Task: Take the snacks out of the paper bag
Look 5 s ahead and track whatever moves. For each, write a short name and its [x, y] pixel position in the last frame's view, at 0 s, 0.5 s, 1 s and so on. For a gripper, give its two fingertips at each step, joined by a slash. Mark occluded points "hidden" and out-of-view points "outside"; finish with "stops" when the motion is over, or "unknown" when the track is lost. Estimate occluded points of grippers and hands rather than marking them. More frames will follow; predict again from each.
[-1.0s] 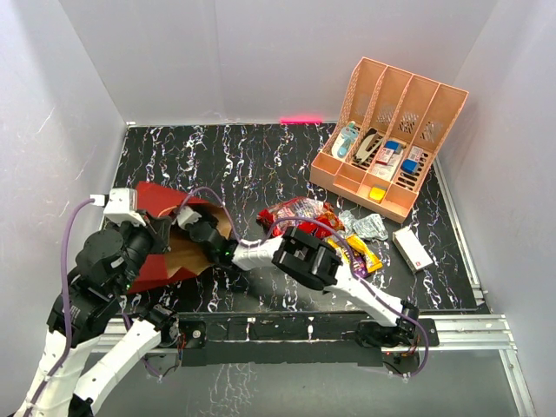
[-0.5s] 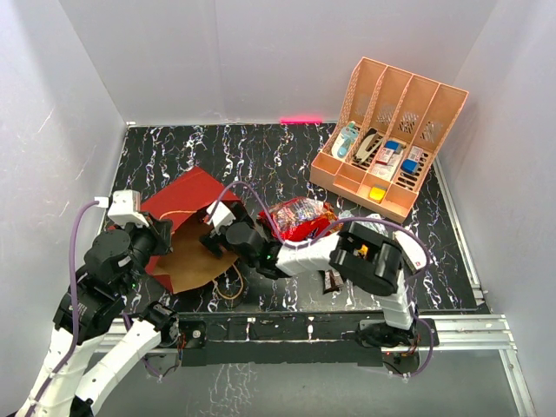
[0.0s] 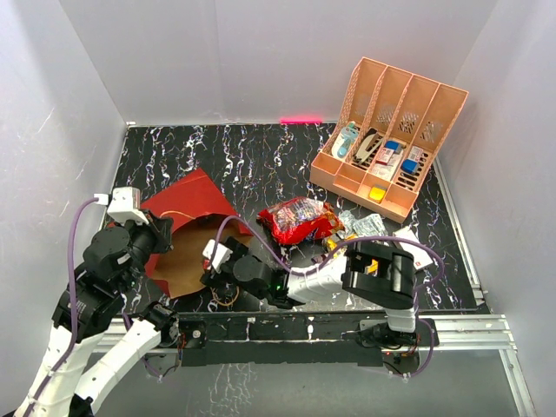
red paper bag: [194, 233] [194, 234] [194, 234] [193, 229] [192, 226] [192, 227] [193, 228] [194, 228] [200, 224] [186, 232] [227, 210]
robot's left gripper: [172, 217]/[172, 217] [174, 217]/[174, 217] [176, 217]/[176, 217] [175, 217]/[175, 217] [172, 219]/[172, 219] [167, 216]/[167, 216] [168, 209]/[168, 209] [175, 189]/[175, 189] [159, 158]/[159, 158] [166, 182]/[166, 182] [185, 153]/[185, 153]
robot's right gripper: [204, 266]/[218, 243] [188, 249]/[200, 233] [183, 223]/[199, 206] [191, 207]/[202, 196] [198, 200]/[201, 197] [204, 224]/[206, 220] [208, 251]/[211, 247] [256, 229]/[260, 225] [299, 259]/[304, 255] [302, 273]/[307, 270] [307, 276]/[313, 273]

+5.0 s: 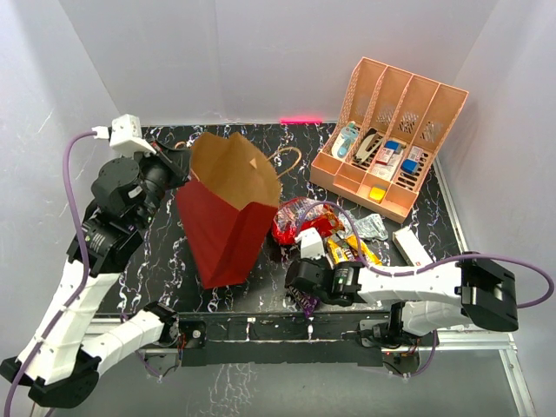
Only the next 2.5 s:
red paper bag: [228, 208] [211, 222] stops
purple candy packet: [303, 297] [307, 298] [313, 290] [317, 278] stops
robot's left gripper: [187, 150]/[187, 150] [170, 198]/[170, 198] [165, 201]/[171, 199] [139, 196]/[172, 185] [112, 170]/[151, 163] [55, 135]/[103, 134]
robot's right gripper: [306, 275]/[312, 273] [290, 285]/[306, 277] [300, 285]/[314, 280] [299, 265]/[325, 257] [295, 214]/[329, 205] [351, 129]/[391, 125]

